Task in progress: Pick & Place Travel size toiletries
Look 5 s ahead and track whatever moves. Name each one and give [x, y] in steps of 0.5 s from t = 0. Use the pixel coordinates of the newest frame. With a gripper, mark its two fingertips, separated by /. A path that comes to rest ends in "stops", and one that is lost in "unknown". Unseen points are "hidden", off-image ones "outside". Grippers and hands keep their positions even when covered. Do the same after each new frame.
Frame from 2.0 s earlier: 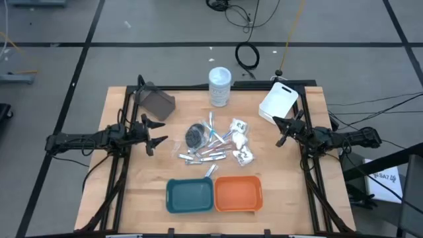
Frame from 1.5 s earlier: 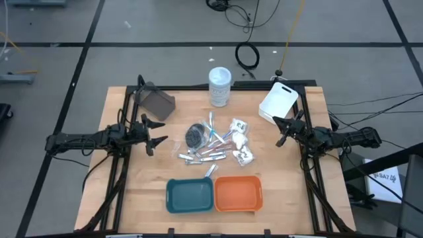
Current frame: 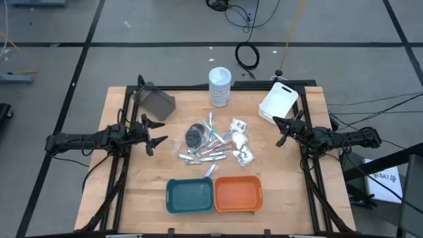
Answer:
robot's right gripper: [271, 120]/[271, 120] [271, 120]/[271, 120] [271, 120]/[271, 120] [271, 120]/[271, 120] [273, 118]/[273, 118] [272, 121]/[272, 119] [236, 126]/[241, 116] [234, 135]/[238, 127] [234, 131]/[238, 124] [236, 126]/[240, 120] [239, 129]/[242, 124]

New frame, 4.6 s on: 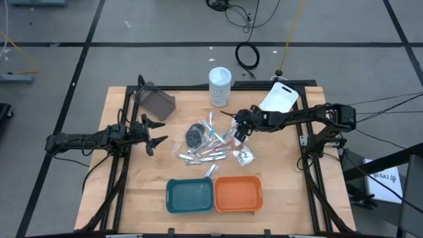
clear bag of small white toiletries: [239, 126] [239, 126] [238, 125] [236, 124] [238, 117] [252, 106] [269, 102] [273, 105] [273, 107] [273, 108] hidden
robot's right gripper: [237, 125]/[240, 120] [239, 128]/[242, 124] [240, 127]/[241, 126] [236, 126]/[237, 126] [237, 119]/[237, 119] [256, 109]/[256, 109] [273, 106]/[273, 106] [279, 105]/[279, 105] [277, 104]/[278, 104] [271, 103]/[274, 101] [251, 111]/[254, 108]

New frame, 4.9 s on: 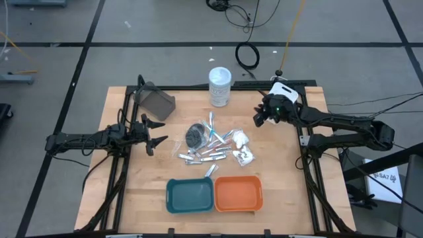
robot's right gripper: [254, 108]/[257, 106] [246, 117]/[248, 114] [243, 135]/[244, 131] [248, 158]/[248, 153] [241, 148]/[241, 141] [239, 144]/[241, 134] [239, 143]/[241, 135] [238, 142]/[240, 135] [239, 141]/[240, 137] stops

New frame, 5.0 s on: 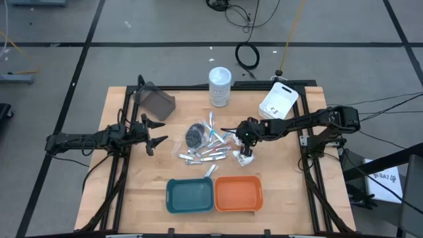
bag of white cotton pads: [240, 138] [239, 138] [240, 134] [243, 133] [246, 126] [255, 109] [270, 91] [278, 91] [278, 98] hidden hidden
robot's right gripper: [240, 139]/[240, 139] [239, 138]/[239, 138] [242, 133]/[242, 133] [244, 133]/[244, 133] [245, 126]/[245, 126] [256, 107]/[256, 107] [271, 92]/[271, 92] [279, 96]/[279, 96] [277, 102]/[277, 102] [277, 102]/[279, 101] [274, 101]/[279, 99]

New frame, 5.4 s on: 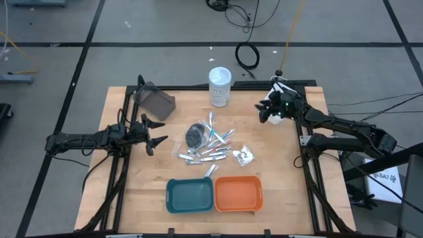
robot's right gripper: [254, 106]/[258, 103] [245, 132]/[245, 127] [249, 150]/[248, 144] [242, 149]/[242, 143] [241, 152]/[242, 143] [242, 158]/[242, 149] [242, 157]/[242, 150] [243, 154]/[243, 150] [243, 152]/[243, 152] [243, 152]/[243, 152] [242, 146]/[242, 146]

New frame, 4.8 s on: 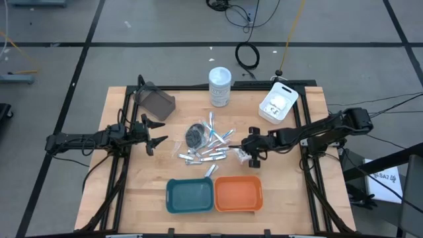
clear bag of small white items: [243, 153] [243, 147] [242, 143] [239, 140] [239, 138] [250, 117] [264, 97] [275, 88] [280, 89] [279, 95] [279, 96]
robot's right gripper: [242, 149]/[242, 149] [243, 144]/[243, 144] [243, 141]/[243, 141] [241, 138]/[241, 138] [241, 136]/[241, 136] [255, 111]/[255, 111] [263, 100]/[263, 100] [280, 91]/[280, 91] [283, 95]/[283, 95] stops

